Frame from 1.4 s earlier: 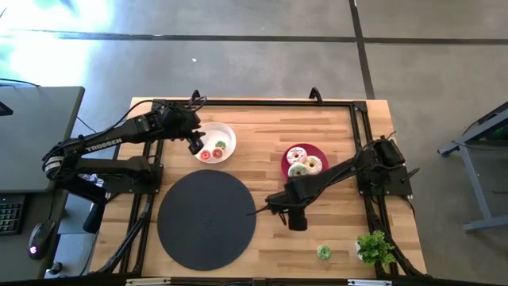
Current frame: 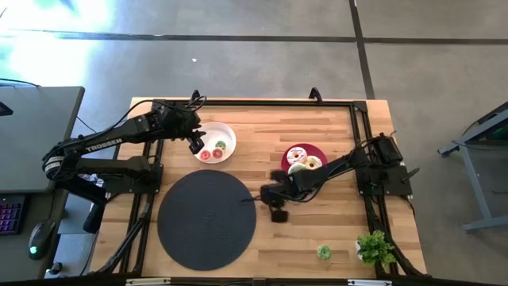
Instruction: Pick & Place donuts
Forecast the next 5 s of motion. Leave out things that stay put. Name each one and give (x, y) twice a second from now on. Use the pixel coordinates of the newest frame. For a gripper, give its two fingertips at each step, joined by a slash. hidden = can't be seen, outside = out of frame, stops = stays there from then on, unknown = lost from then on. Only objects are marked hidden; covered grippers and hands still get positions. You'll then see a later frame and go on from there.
robot's right gripper: (269, 201)/(269, 199) (231, 132)/(231, 132) (230, 136)/(230, 135) (225, 142)/(226, 141) (225, 143)/(228, 139) (220, 145)/(224, 138) (221, 142)/(223, 134) (253, 157)/(255, 150) (294, 209)/(295, 202) (319, 231)/(321, 224) (324, 251)/(327, 244)

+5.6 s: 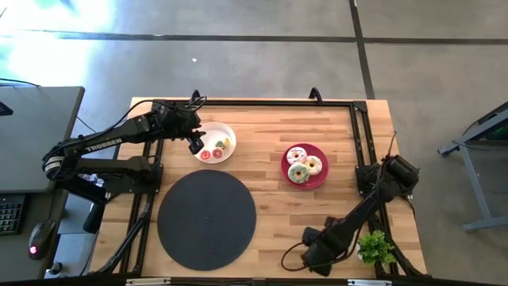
small green donut: hidden hidden hidden hidden hidden (256, 167) (234, 128) (223, 129) (219, 132) (217, 134) (214, 135)
robot's right gripper: (325, 253)/(327, 246) (325, 250)/(327, 245) (324, 250)/(327, 243) (325, 250)/(328, 243) (316, 239)/(317, 238) (255, 160)/(255, 159) (236, 125)/(236, 124) (222, 129)/(223, 129) (220, 131)/(220, 130) (218, 133)/(221, 128) (214, 134)/(217, 129)

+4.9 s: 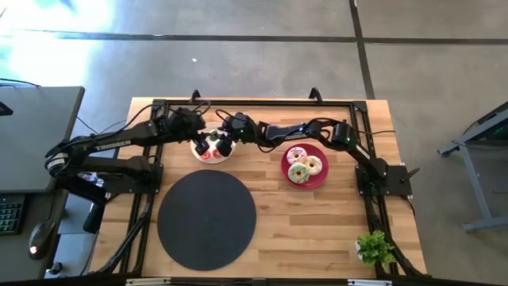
robot's left gripper: (205, 127)/(209, 133) (210, 129)/(214, 135) (207, 127)/(211, 132) (186, 115)/(191, 120) (176, 123)/(180, 129) (192, 128)/(194, 134) (199, 137)/(201, 143) stops
robot's right gripper: (214, 134)/(217, 129) (216, 135)/(219, 130) (216, 136)/(219, 131) (248, 133)/(249, 127) (277, 142)/(278, 137) (309, 135)/(310, 131) (311, 139)/(312, 135) (310, 142)/(312, 138) (312, 151)/(312, 147) (313, 154)/(313, 149) (316, 153)/(317, 149)

